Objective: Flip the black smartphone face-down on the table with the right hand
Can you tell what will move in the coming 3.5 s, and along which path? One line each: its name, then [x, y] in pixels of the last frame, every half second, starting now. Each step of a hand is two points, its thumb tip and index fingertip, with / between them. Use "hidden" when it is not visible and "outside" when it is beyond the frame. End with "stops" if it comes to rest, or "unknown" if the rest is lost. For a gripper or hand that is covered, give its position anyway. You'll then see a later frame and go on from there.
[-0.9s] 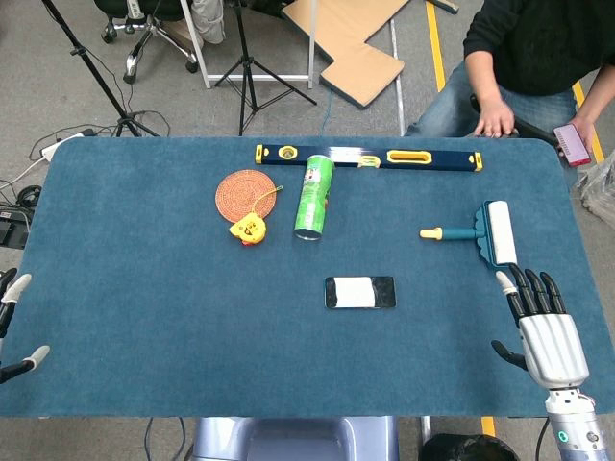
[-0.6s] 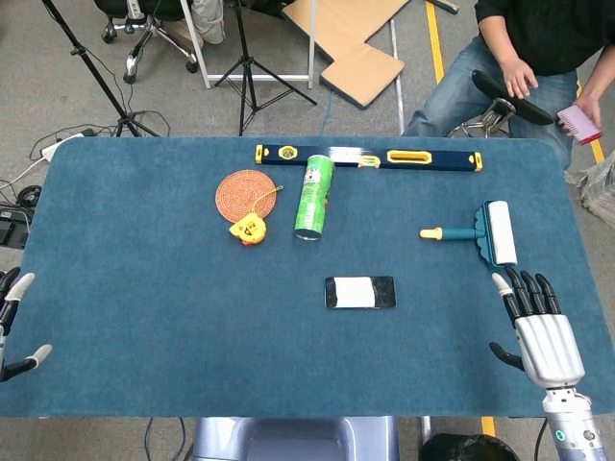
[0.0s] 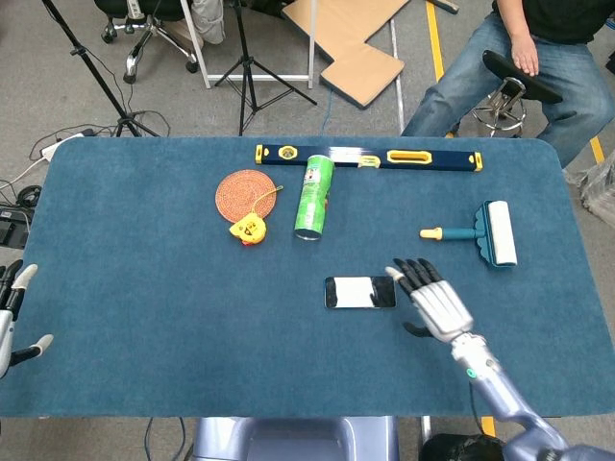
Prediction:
black smartphone with light blue back: [360, 292] [360, 292] [360, 292] [359, 289] [355, 289] [346, 304] [344, 293] [344, 291]
right robot hand: [405, 325]/[387, 269] [363, 314]/[341, 274] [367, 308]/[344, 275] [366, 305]/[345, 275] [362, 304]/[347, 278] [355, 316]/[339, 299] [358, 289]/[343, 273] [357, 261]/[342, 246]
human hand on the left: [537, 69]/[535, 75] [584, 8]/[590, 16] [598, 1]/[606, 3] [550, 27]/[557, 37] [540, 32]/[548, 43] stops
human hand on the right: outside [598, 3]/[591, 10] [586, 27]/[572, 32] outside outside outside outside outside

